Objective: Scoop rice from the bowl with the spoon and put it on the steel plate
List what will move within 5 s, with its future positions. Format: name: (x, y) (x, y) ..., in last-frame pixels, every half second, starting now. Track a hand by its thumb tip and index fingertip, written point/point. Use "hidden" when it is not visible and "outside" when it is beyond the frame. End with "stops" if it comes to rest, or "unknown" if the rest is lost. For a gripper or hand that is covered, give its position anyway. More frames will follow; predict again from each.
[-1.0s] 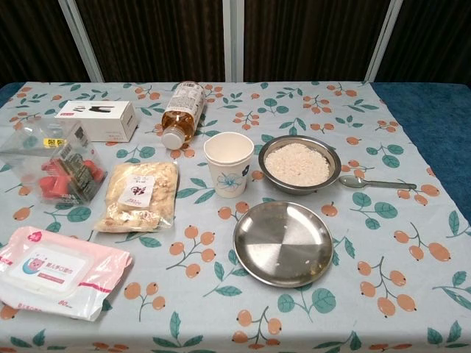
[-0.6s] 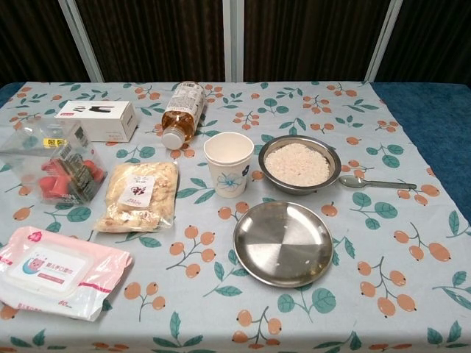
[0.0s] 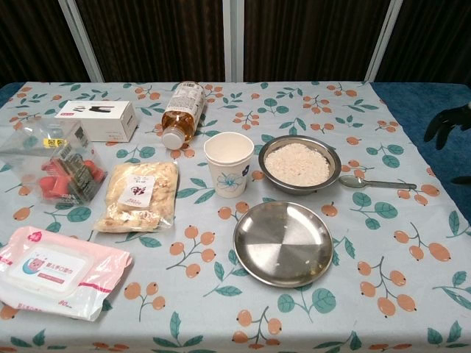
translucent grey spoon: (377, 184) (377, 184) (377, 184) (376, 184) (375, 170) (377, 138) (341, 145) (312, 153) (307, 156) (325, 148) (319, 129)
right robot hand: (452, 181)/(438, 148) (396, 192)/(394, 174) (395, 188)/(397, 176) (390, 191)/(395, 182) (390, 177)/(393, 169) (394, 140)/(387, 132) (359, 140)/(349, 136) (330, 146)/(320, 143) (324, 152)/(314, 147) (344, 148)/(335, 141) (338, 130)/(330, 122)

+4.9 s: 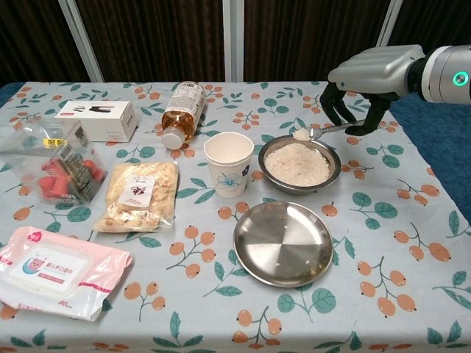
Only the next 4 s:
translucent grey spoon: (327, 130) (285, 125) (253, 121) (239, 119) (234, 115) (248, 111) (277, 159) (284, 214) (282, 228)
right robot hand: (347, 132)/(339, 124) (305, 122)/(295, 116) (273, 111)/(261, 108) (254, 100)/(240, 100) (250, 98)/(235, 97) (267, 100)/(254, 96) (297, 153)/(289, 145) (299, 214)/(296, 203) (302, 236)/(280, 213)

